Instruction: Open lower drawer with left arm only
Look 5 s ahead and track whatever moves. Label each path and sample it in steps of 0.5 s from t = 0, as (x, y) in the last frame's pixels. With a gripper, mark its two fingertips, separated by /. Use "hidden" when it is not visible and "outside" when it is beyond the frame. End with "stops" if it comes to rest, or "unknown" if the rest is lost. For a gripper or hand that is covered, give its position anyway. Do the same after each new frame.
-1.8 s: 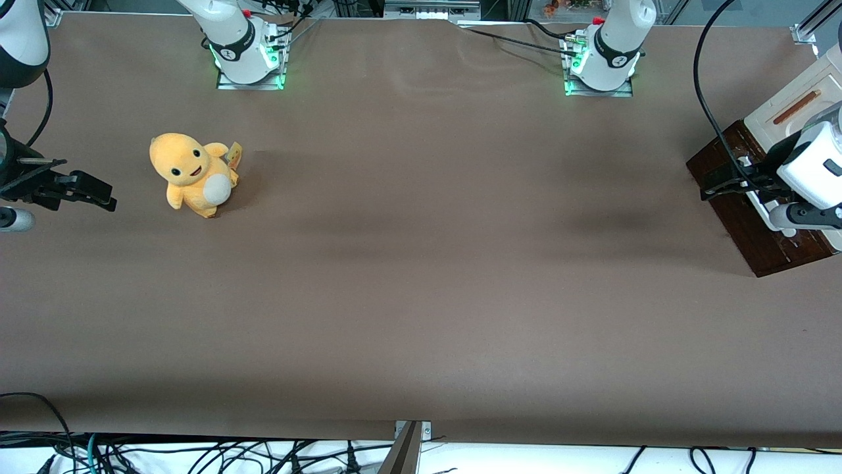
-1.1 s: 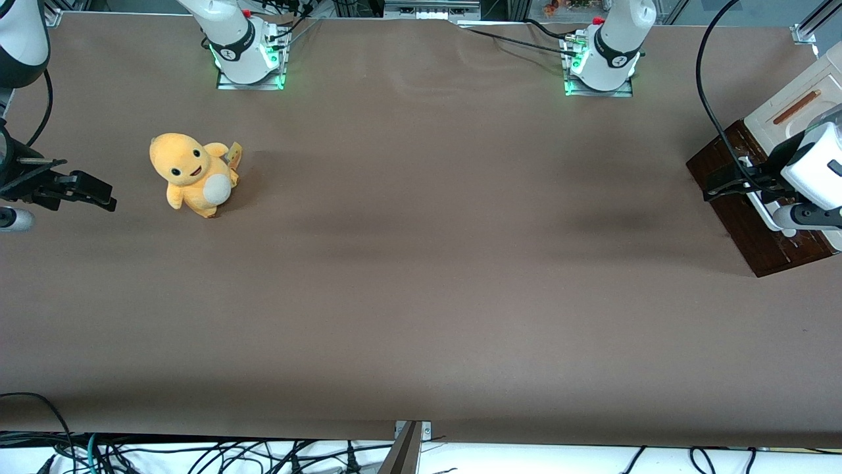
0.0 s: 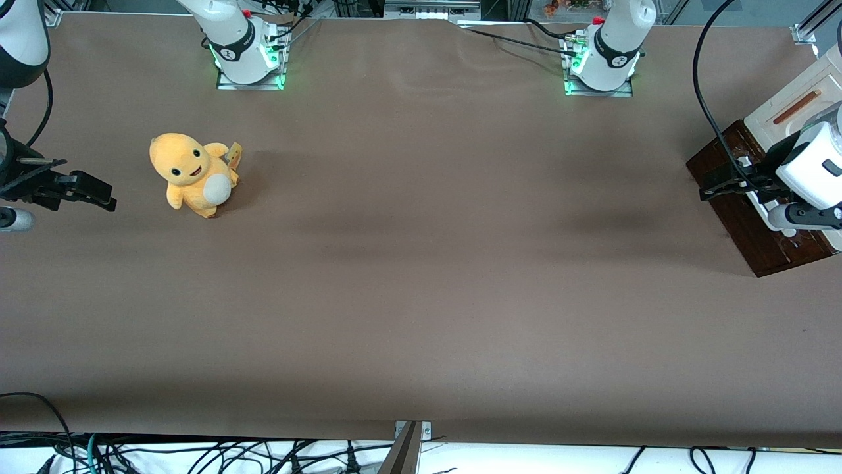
gripper: (703, 195)/(757, 197) (703, 195)/(757, 197) (703, 195)/(757, 197) (702, 197)/(754, 199) (693, 204)/(747, 203) (694, 215)/(750, 206) (699, 225)/(753, 208) (700, 231)/(750, 212) (706, 230)/(752, 211) (712, 232)/(753, 212) (719, 236)/(758, 215)

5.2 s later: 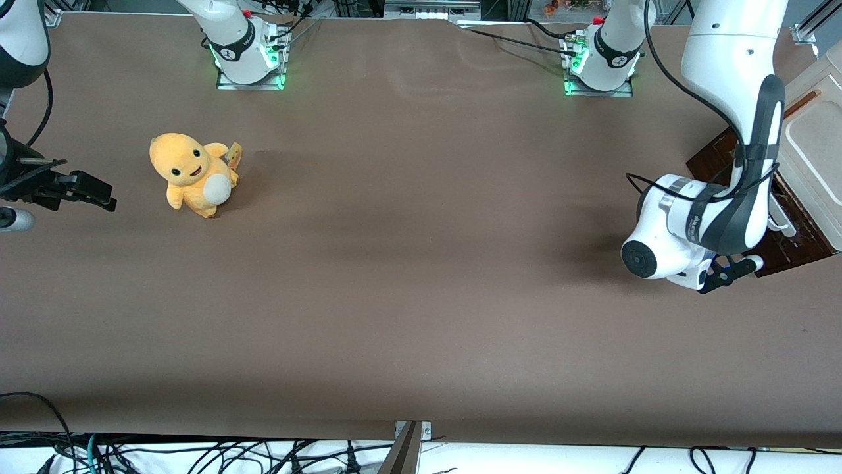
gripper: (724, 237)/(761, 216) (732, 241)/(767, 220) (731, 229)/(766, 210) (735, 219)/(769, 199) (738, 212)/(770, 194) (746, 203)/(770, 190) (753, 197)/(766, 190) (754, 196)/(760, 193) (753, 197)/(759, 193) (746, 198)/(752, 195) (738, 201)/(745, 197)

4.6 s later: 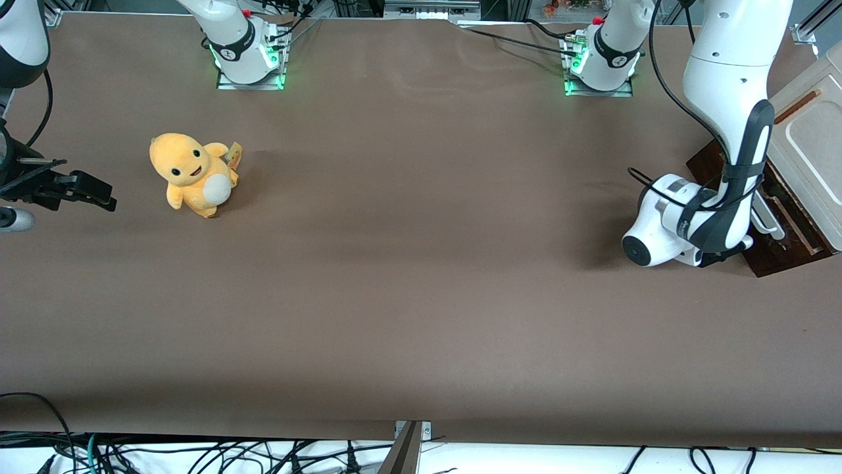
dark wooden drawer with white handle: (776, 199) (770, 199) (763, 199) (758, 200) (757, 200) (755, 200) (754, 200) (751, 201) (746, 201) stops
gripper: (743, 199)/(749, 196) (735, 201)/(741, 198) (719, 202)/(726, 198) (717, 202)/(723, 199) (716, 202)/(723, 199) (714, 203)/(721, 199) (713, 203)/(719, 199) (708, 202)/(715, 199) (702, 202)/(710, 197) (688, 206)/(716, 188) (686, 206)/(715, 188)

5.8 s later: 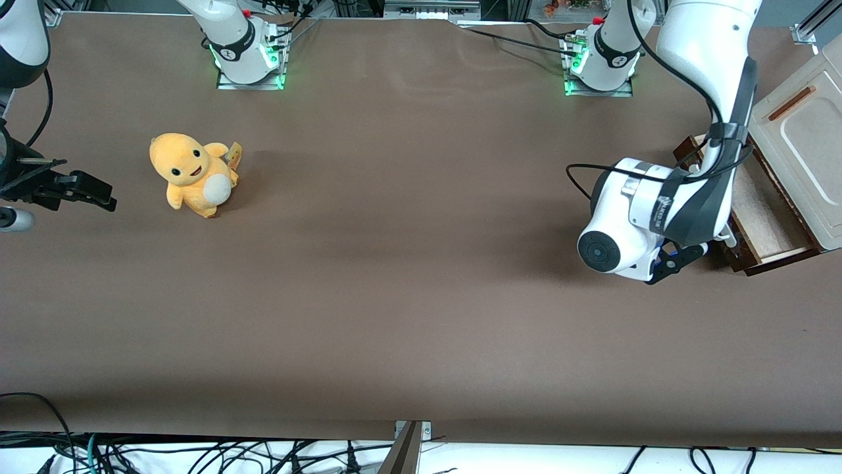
gripper: (656, 226)/(688, 204) (645, 224)/(686, 206) (658, 216)/(704, 204) (676, 204)/(725, 204) (717, 196)/(769, 199) (723, 180)/(779, 184) (714, 170)/(771, 175) (717, 167)/(775, 172) (706, 184)/(760, 189) (694, 209)/(746, 214) (694, 216)/(745, 223)

